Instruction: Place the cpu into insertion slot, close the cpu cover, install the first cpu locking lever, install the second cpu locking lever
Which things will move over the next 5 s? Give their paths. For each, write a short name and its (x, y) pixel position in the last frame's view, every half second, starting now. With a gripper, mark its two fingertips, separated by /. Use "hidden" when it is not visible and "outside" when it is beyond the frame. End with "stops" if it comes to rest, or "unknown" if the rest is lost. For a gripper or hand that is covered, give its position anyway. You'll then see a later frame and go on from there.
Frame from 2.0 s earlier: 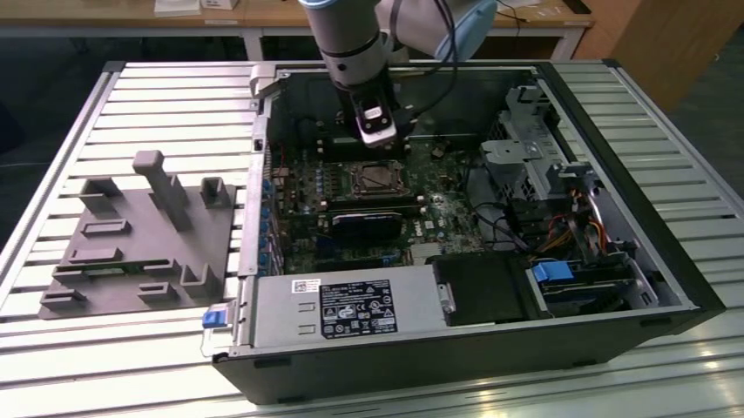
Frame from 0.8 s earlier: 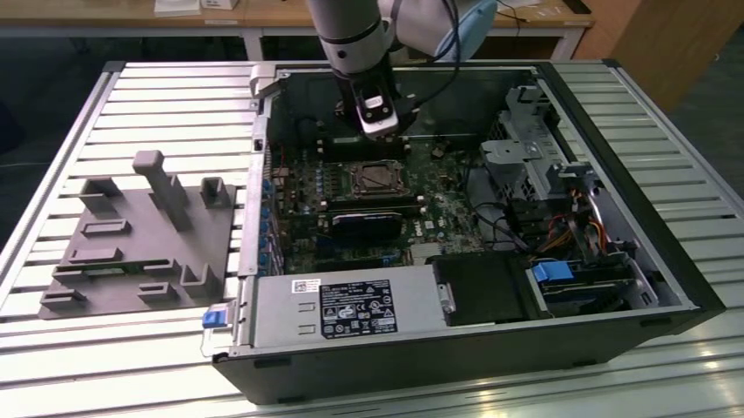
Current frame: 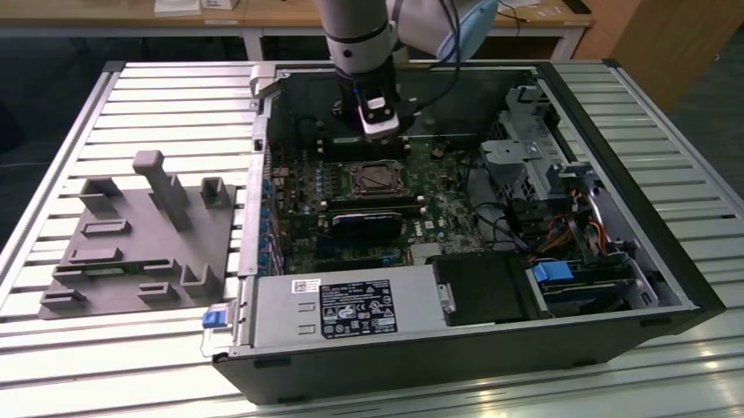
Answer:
gripper: (383, 150)/(383, 150) (379, 152)/(379, 152) (379, 153)/(379, 153) (380, 156)/(380, 155) (381, 158)/(381, 158) (380, 160)/(380, 160) (379, 162)/(379, 162) (380, 163)/(379, 163) (380, 167)/(380, 167) (381, 172)/(381, 172) (381, 173)/(381, 173)

